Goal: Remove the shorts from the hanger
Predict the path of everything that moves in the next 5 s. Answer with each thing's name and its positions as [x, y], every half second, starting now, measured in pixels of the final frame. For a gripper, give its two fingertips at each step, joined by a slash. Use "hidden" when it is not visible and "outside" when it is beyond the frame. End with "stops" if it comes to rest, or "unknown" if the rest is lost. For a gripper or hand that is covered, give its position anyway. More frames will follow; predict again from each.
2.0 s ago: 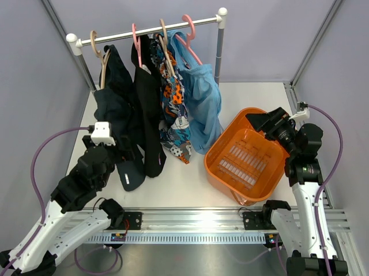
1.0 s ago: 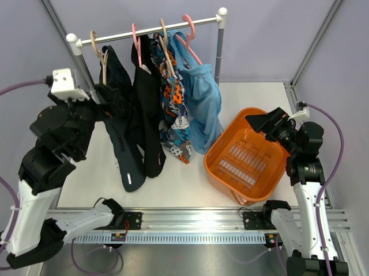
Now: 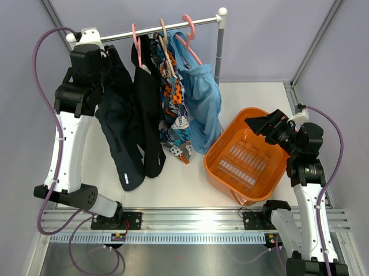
dark teal shorts: [121, 121] [122, 121] [124, 121] [121, 119] [124, 138] [140, 159] [158, 165] [167, 161] stops
beige hanger: [104, 72] [105, 72] [106, 72] [105, 69] [117, 90] [146, 126] [168, 138] [179, 130] [181, 127] stops
black shorts: [148, 108] [148, 108] [148, 108] [148, 108] [149, 109] [170, 107] [179, 103] [176, 99] stops
pink hanger: [139, 57] [139, 57] [139, 57] [139, 57] [141, 57] [157, 57] [164, 57] stops
colorful patterned shorts: [172, 101] [172, 101] [172, 101] [172, 101] [173, 101] [182, 96] [186, 92] stops
light blue shorts: [198, 95] [198, 95] [198, 95] [198, 95] [198, 95] [201, 93] [202, 89] stops
robot's left gripper: [95, 73]/[116, 70] [103, 72]/[114, 69] [108, 71]/[108, 71] [110, 69]/[110, 69] [118, 88]/[118, 88] [152, 129]/[152, 129] [170, 142]/[170, 142] [182, 131]/[183, 131] stops
robot's right gripper: [247, 120]/[258, 126] [247, 119]/[258, 126] [247, 118]/[258, 125] [246, 118]/[258, 125] [245, 119]/[257, 125] [245, 121]/[257, 126] [244, 122]/[256, 124] [218, 125]/[232, 123] [212, 119]/[229, 119] [214, 116]/[231, 116] [216, 115]/[222, 115]

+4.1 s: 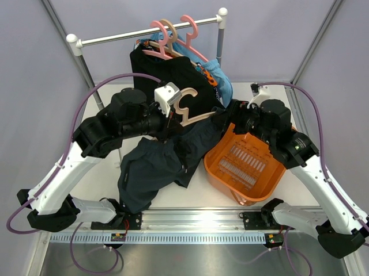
dark teal shorts: [167, 159] [167, 159] [166, 159] [164, 157] [159, 158] [157, 168] [181, 152] [255, 129] [265, 124] [243, 142] [242, 163]
beige hanger: [181, 126] [181, 126] [180, 126] [176, 126] [163, 123] [160, 111] [154, 96] [142, 93] [135, 98] [123, 104] [108, 109]
robot's left gripper: [183, 128]/[183, 128] [183, 129]/[183, 129] [182, 129]/[182, 129] [175, 127]/[175, 128] [152, 130]/[152, 130] [150, 119]/[150, 120] [150, 96]/[150, 96] [133, 100]/[134, 100] [133, 104]/[134, 104] [120, 106]/[121, 106] [105, 110]/[105, 110]
robot's right gripper: [213, 118]/[230, 119] [212, 115]/[229, 116] [218, 115]/[220, 115] [224, 108]/[224, 108] [222, 105]/[222, 105] [203, 118]/[203, 118] [196, 117]/[196, 117] [353, 55]/[353, 55] [288, 62]/[288, 62] [268, 105]/[268, 105] [248, 140]/[264, 143]

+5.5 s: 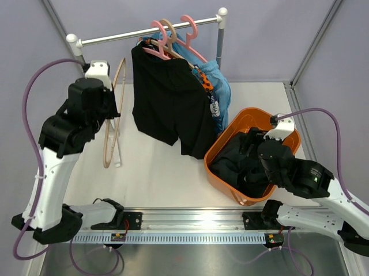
beige hanger: [112, 110] [112, 82] [111, 69] [110, 72] [110, 80] [110, 78] [112, 78] [114, 74] [113, 76] stops
black shorts: [174, 101] [174, 101] [174, 101] [173, 100] [172, 99] [172, 99] [172, 99] [172, 99] [172, 99] [166, 103] [152, 108]
pink hanger: [163, 56] [163, 56] [163, 56] [163, 55] [163, 56] [163, 56] [163, 56] [163, 56] [163, 56] [155, 59] [145, 61]
robot's left gripper: [114, 102]/[114, 102] [111, 73]/[112, 73] [110, 64]/[111, 64] [108, 66]/[110, 66] [99, 69]/[109, 67] [89, 66]/[103, 64] [136, 55]/[153, 56] [155, 53]/[172, 52] [158, 51]/[169, 50] [153, 51]/[154, 51] [141, 51]/[147, 51]
robot's right gripper: [241, 136]/[259, 138] [231, 132]/[250, 132] [230, 130]/[250, 130] [228, 131]/[247, 131] [227, 132]/[246, 132] [227, 132]/[246, 132] [228, 134]/[248, 134] [240, 138]/[259, 138] [244, 140]/[263, 141] stops

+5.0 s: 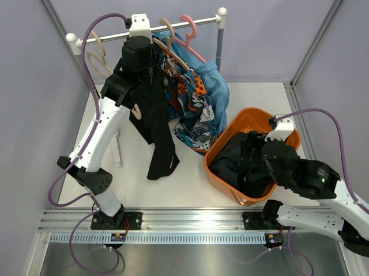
black shorts: [151, 108] [151, 104] [153, 104] [151, 107] [147, 108] [142, 124] [137, 157] [137, 177] [134, 181] stops
pink hanger: [144, 61] [143, 59] [145, 60] [145, 60] [142, 63] [143, 83] [143, 118] [154, 143] [154, 147] stops
colorful patterned shorts: [184, 98] [184, 98] [184, 98] [183, 99] [181, 101] [180, 100] [177, 99] stops
robot's left gripper: [141, 51]/[147, 51] [139, 50]/[148, 49] [143, 54]/[152, 53] [146, 57]/[147, 57] [138, 54]/[139, 54] [144, 75]/[145, 75] [145, 109]/[146, 110] [157, 139]/[158, 140] [155, 144]/[156, 144] [152, 148]/[153, 148] [154, 149]/[154, 149]
robot's right gripper: [241, 142]/[261, 142] [241, 142]/[261, 142] [241, 142]/[261, 142] [240, 143]/[259, 143] [236, 142]/[255, 142] [234, 141]/[253, 140] [227, 132]/[246, 130] [194, 128]/[211, 123] [188, 133]/[199, 129] [193, 128]/[193, 128] [208, 119]/[208, 119]

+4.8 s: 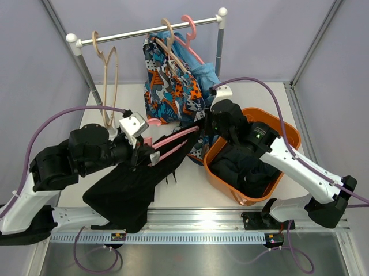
black shorts: [134, 181] [131, 182] [148, 184] [165, 186] [217, 166] [271, 146] [261, 150] [249, 158] [245, 161] stops
pink hanger: [155, 150] [155, 147] [149, 129] [143, 111] [141, 115] [139, 120] [137, 125] [134, 130] [132, 125] [131, 97] [128, 75]
robot's left gripper: [154, 149]/[154, 150] [148, 147]/[148, 147] [144, 134]/[145, 134] [133, 111]/[134, 111] [136, 112]/[136, 112] [132, 116]/[133, 116] [123, 118]/[123, 118] [127, 115]/[128, 115] [137, 110]/[138, 110] [132, 78]/[133, 78] [129, 59]/[129, 59]
robot's right gripper: [204, 121]/[204, 121] [208, 121]/[208, 121] [205, 130]/[205, 130] [192, 142]/[192, 142] [299, 71]/[299, 71] [288, 71]/[288, 71] [268, 108]/[268, 108] [251, 158]/[256, 159] [248, 150]/[263, 153] [248, 141]/[263, 143] [254, 134]/[271, 135]

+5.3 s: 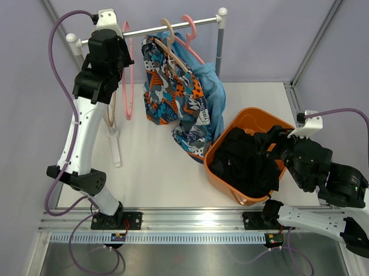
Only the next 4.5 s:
colorful patterned shorts: [177, 99] [177, 99] [176, 98] [176, 98] [176, 98] [176, 98] [176, 98] [174, 97] [171, 96] [170, 97]
light blue shorts: [199, 91] [199, 90] [199, 90] [199, 90] [199, 90] [199, 90] [199, 90] [198, 92] [197, 94] [192, 97]
robot's left gripper: [123, 51]/[124, 51] [125, 54]/[126, 54] [124, 59]/[127, 58] [115, 62]/[129, 60] [122, 54]/[143, 54] [161, 54]/[181, 54] [164, 45]/[185, 43] [157, 51]/[176, 48] [166, 51]/[169, 51] [163, 52]/[163, 52]
robot's right gripper: [255, 133]/[273, 134] [253, 133]/[271, 133] [253, 136]/[269, 136] [250, 137]/[267, 137] [245, 137]/[262, 137] [247, 139]/[264, 139] [257, 143]/[274, 143] [258, 144]/[275, 145] stops

